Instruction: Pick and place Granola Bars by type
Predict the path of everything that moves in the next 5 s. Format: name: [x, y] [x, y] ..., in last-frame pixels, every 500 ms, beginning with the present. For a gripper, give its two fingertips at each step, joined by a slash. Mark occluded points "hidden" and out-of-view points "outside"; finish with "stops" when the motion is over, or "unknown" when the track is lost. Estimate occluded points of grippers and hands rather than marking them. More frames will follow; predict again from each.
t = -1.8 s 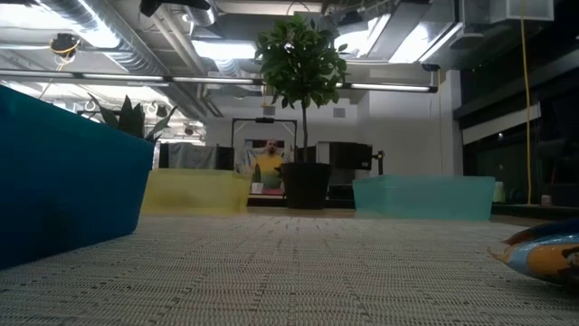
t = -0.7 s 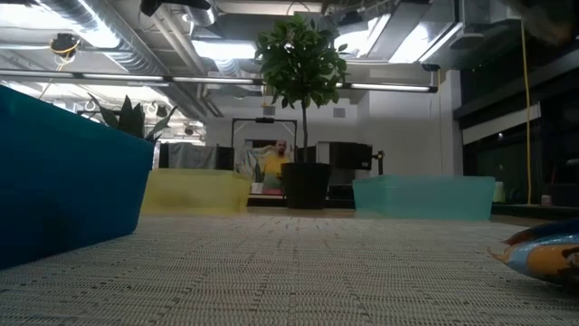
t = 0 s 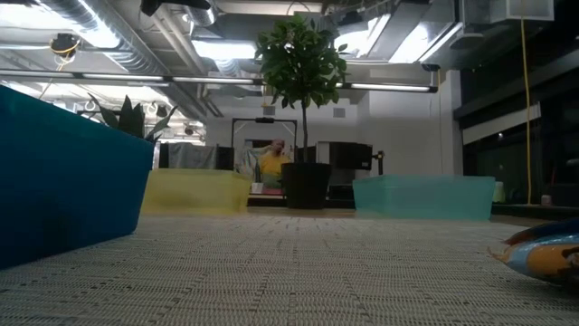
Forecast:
tan granola bar: hidden hidden [443, 11] [428, 36] [417, 89] [414, 142] [415, 172] hidden hidden hidden hidden
robot's left gripper: [211, 8]/outside [212, 8]/outside [212, 7]/outside [216, 1]/outside outside [218, 4]/outside [229, 23]/[236, 15] stops
robot's right gripper: outside outside [436, 9]/[438, 12] [430, 46]/[432, 47] [412, 90]/[414, 91] [413, 144]/[415, 145] [405, 176]/[406, 176] [407, 191]/[409, 191] [407, 158]/[414, 161] [485, 64]/[478, 82] [518, 4]/[497, 33]

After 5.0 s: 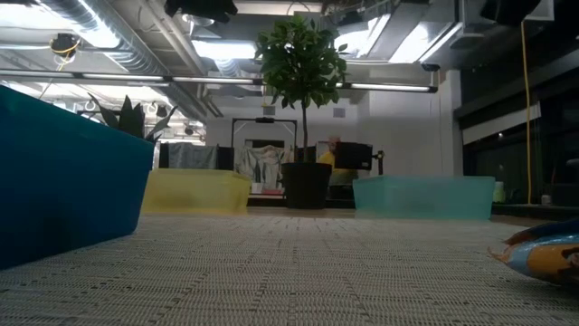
blue and white granola bar: hidden hidden hidden hidden hidden hidden hidden hidden [534, 15] [500, 23] [453, 25]
robot's right gripper: [518, 4]/[497, 33] outside outside outside outside outside outside outside [541, 46]/[539, 49] [471, 45]/[472, 48] [433, 34]/[434, 36]

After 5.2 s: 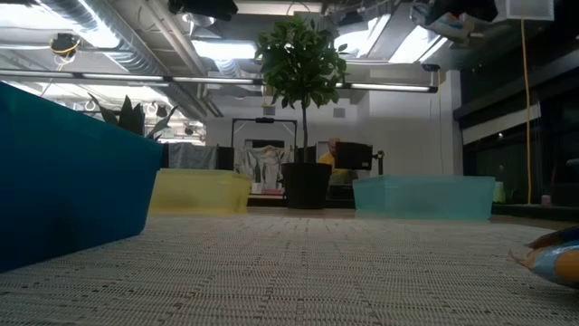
blue and white granola bar: [443, 24] [432, 38] [421, 75] [411, 111] [408, 141] [412, 167] [417, 182] [417, 183] hidden hidden hidden
robot's right gripper: [426, 29]/[428, 31] [419, 43]/[421, 44] [407, 71]/[408, 72] [400, 107]/[401, 107] [399, 131]/[399, 131] [405, 165]/[405, 166] [411, 182]/[412, 182] [409, 181]/[411, 182] [398, 159]/[400, 161] [395, 97]/[396, 100] [408, 55]/[407, 60]

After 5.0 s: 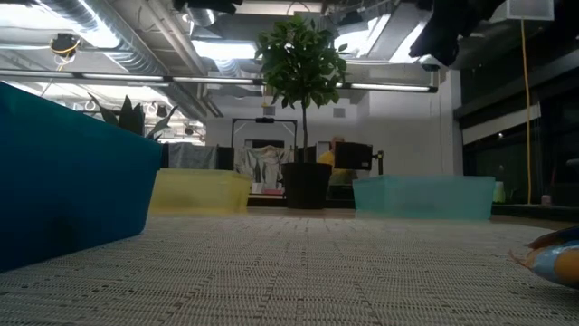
red granola bar: hidden hidden hidden hidden hidden hidden hidden hidden hidden [535, 33] [452, 27]
robot's left gripper: [236, 12]/[242, 6] [238, 11]/[243, 3] [239, 10]/[243, 3] [239, 9]/[242, 4] [239, 9]/[242, 4] [233, 21]/[236, 15] [233, 19]/[238, 12] [234, 19]/[238, 10] [233, 19]/[238, 10] [233, 19]/[239, 9] [252, 27]/[255, 18]
robot's right gripper: [408, 55]/[407, 60] [421, 16]/[417, 22] outside outside outside outside outside outside outside [527, 52]/[527, 53] [403, 36]/[404, 37]

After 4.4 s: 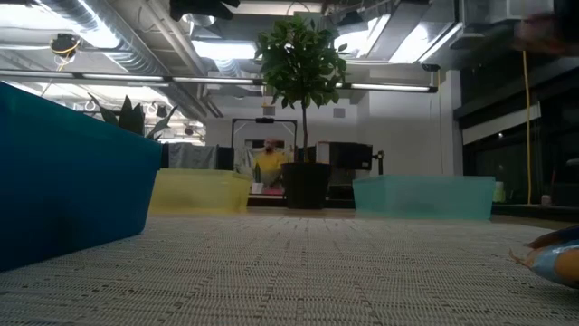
red granola bar: [552, 34] [469, 29] [386, 23] [317, 17] [307, 12] [304, 12] [302, 12] [299, 13] [271, 5] [233, 11] [214, 29]
robot's left gripper: [233, 19]/[239, 9] [245, 24]/[249, 15] [262, 31]/[270, 12] [282, 28]/[293, 3] [301, 23]/outside [303, 20]/outside [305, 15]/[307, 9] [306, 14]/[307, 11] outside [245, 12]/[246, 10] [224, 27]/[225, 26]
robot's right gripper: [564, 69]/[563, 70] [422, 32]/[422, 33] [350, 40]/[351, 41] [314, 13]/[314, 14] [305, 2]/[305, 3] outside outside outside [387, 5]/[385, 12] [407, 3]/[407, 10] [410, 12]/[408, 18]

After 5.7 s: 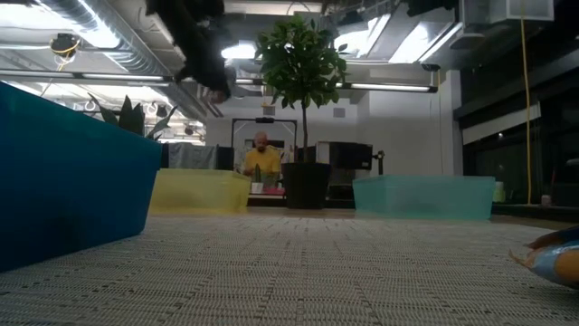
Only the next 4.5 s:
red granola bar: [215, 94] [216, 142] [210, 176] hidden hidden hidden hidden hidden hidden hidden
robot's left gripper: [225, 92]/[226, 92] [216, 144]/[217, 144] [207, 171]/[208, 172] [199, 176]/[202, 177] [206, 158]/[211, 159] [210, 74]/[216, 72] [199, 36]/[203, 34] [194, 38]/[197, 36] [200, 26]/[203, 21] [200, 13]/[203, 7]
robot's right gripper: [409, 12]/[408, 18] [410, 13]/[409, 19] [416, 19]/[414, 25] [416, 19]/[415, 25] [422, 24]/[420, 30] outside outside/[452, 4] [556, 54]/[427, 53] outside/[411, 102] outside/[495, 232]

